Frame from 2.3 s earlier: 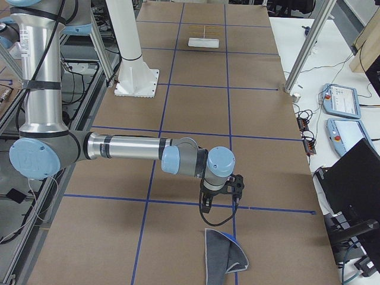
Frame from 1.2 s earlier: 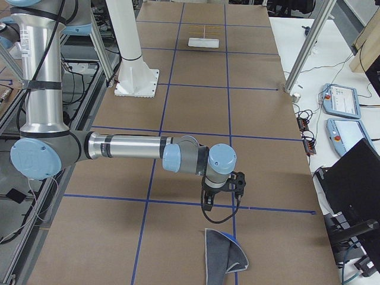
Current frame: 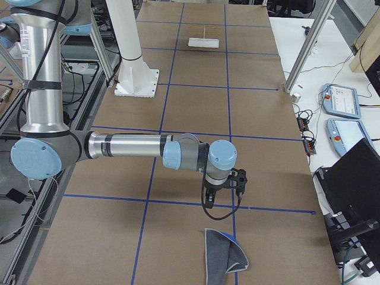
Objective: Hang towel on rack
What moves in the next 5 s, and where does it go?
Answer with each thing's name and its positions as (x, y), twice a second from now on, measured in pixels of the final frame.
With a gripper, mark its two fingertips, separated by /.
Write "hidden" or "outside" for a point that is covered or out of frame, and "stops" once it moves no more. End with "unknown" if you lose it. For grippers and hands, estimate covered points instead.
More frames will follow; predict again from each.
robot's right gripper: (211, 182)/(208, 203) (216, 179)/(213, 200) (215, 180)/(213, 201) (214, 193)/(212, 215) (217, 215)/(216, 238) (219, 232)/(220, 255) (223, 226)/(224, 249) (220, 224)/(221, 246) (217, 224)/(218, 246) (217, 232)/(217, 239) (223, 226)/(223, 226)

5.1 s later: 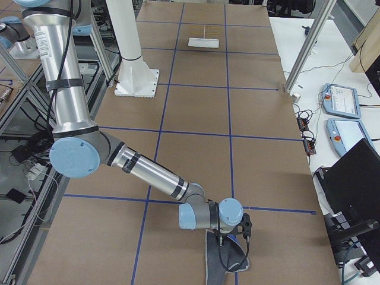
blue and grey towel: (224, 256) (235, 219) (236, 179) (236, 138) (236, 108) (234, 89) (232, 70) (231, 66) (230, 62) (229, 59) (230, 59)
robot's left gripper: outside outside outside/(237, 0) (238, 4)/(241, 7) (237, 16)/(243, 19) (233, 26)/(243, 27) (229, 34)/(240, 34) (224, 41)/(235, 41) (221, 44)/(233, 44) (218, 48)/(232, 47) (218, 49)/(231, 48)
robot's right gripper: (225, 223)/(225, 223) (247, 192)/(247, 192) (251, 143)/(251, 144) (242, 96)/(242, 96) (237, 72)/(237, 72) (237, 57)/(236, 57) (231, 45)/(231, 45) (226, 39)/(226, 39) (227, 36)/(227, 36) (229, 34)/(229, 35) (230, 33)/(230, 33)

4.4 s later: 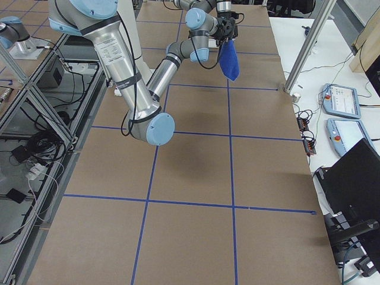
blue and grey towel: (229, 59) (230, 59) (231, 59) (230, 57) (228, 56) (227, 56) (228, 53) (229, 47) (230, 43) (232, 39) (233, 36)
robot's left gripper: (219, 47)/(232, 47) (218, 49)/(231, 48) (217, 49)/(232, 48) (217, 49)/(232, 48) (217, 49)/(231, 48) (222, 51)/(228, 51) (226, 49)/(227, 49) (231, 39)/(231, 39) (229, 31)/(229, 31) (229, 30)/(230, 30) (237, 28)/(238, 28)
robot's right gripper: (228, 35)/(228, 35) (230, 33)/(230, 34) (231, 33)/(231, 33) (229, 32)/(229, 32) (228, 31)/(228, 31) (228, 31)/(228, 31) (227, 32)/(226, 36) (223, 40)/(222, 56) (233, 57)/(235, 73) (240, 61)/(242, 77) (248, 67)/(250, 83)

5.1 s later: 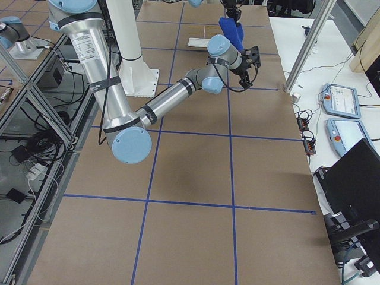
blue and grey towel: (233, 36) (228, 30) (224, 25) (214, 23) (205, 21) (205, 21) (206, 20) (207, 23) (208, 28) (208, 32) (208, 32)
robot's left gripper: (238, 28)/(238, 28) (237, 21)/(237, 21) (228, 18)/(228, 18) (217, 16)/(217, 16) (208, 17)/(208, 17) (206, 18)/(206, 18) (212, 16)/(212, 16) (213, 17)/(213, 17) (215, 14)/(212, 18) (217, 7)/(213, 14) outside/(221, 3)
robot's right gripper: (249, 68)/(251, 84) (258, 80)/(260, 97) (262, 103)/(267, 120) (256, 134)/(261, 152) (241, 151)/(244, 170) (234, 158)/(237, 177) (232, 158)/(234, 177) (231, 159)/(234, 178) (229, 159)/(232, 178) (228, 161)/(231, 179) (228, 165)/(229, 185)

